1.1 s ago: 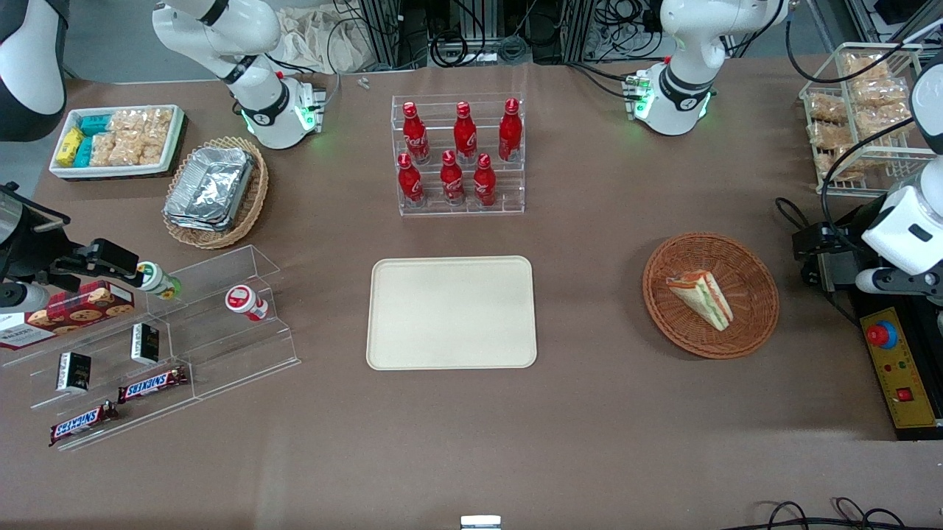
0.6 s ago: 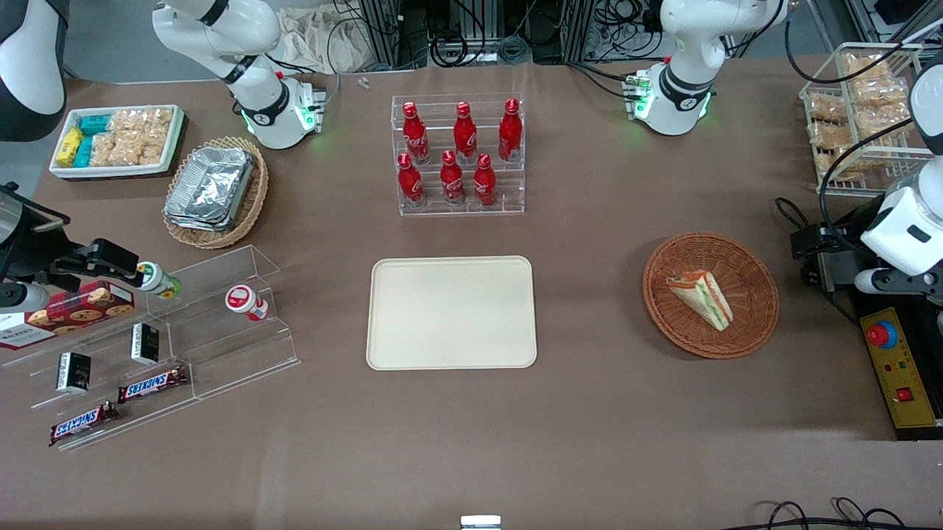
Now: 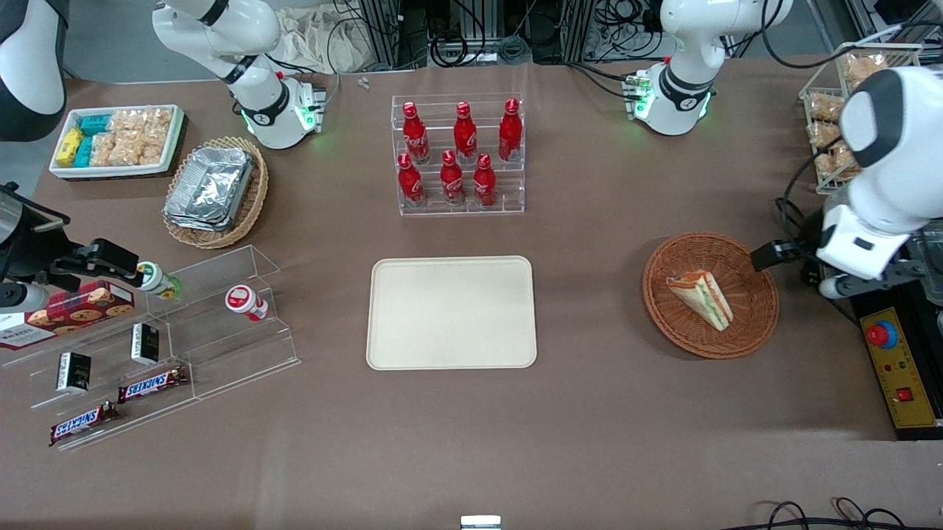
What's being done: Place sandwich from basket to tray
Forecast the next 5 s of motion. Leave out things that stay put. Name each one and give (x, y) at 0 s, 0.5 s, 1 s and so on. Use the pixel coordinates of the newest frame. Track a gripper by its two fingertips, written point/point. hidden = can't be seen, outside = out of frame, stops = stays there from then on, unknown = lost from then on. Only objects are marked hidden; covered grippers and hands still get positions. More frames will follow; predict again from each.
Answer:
triangular sandwich: (703, 297) (703, 297) (703, 297) (703, 297) (712, 296) (739, 290) (666, 293) (590, 297) (523, 311) (510, 320) (510, 321)
gripper: (755, 268)/(802, 256) (705, 276)/(743, 255) (691, 291)/(725, 269) (687, 299)/(713, 277) (703, 293)/(713, 284) (741, 278)/(747, 274) (689, 265)/(697, 263) (584, 272)/(592, 273) (513, 287)/(520, 288) (506, 304)/(512, 304) (506, 306)/(528, 307)

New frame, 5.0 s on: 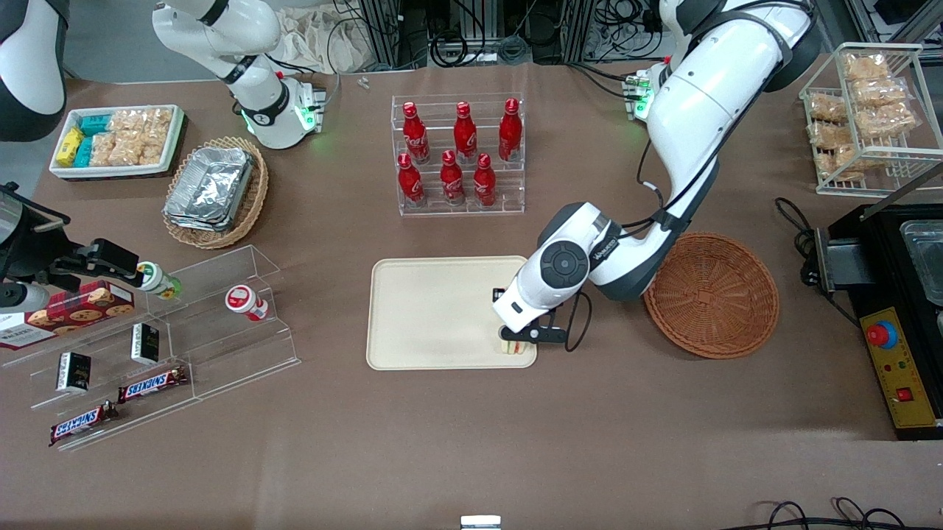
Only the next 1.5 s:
gripper: (506, 306)/(530, 307) (555, 284)/(602, 284) (673, 269)/(728, 265) (743, 267)/(799, 258)

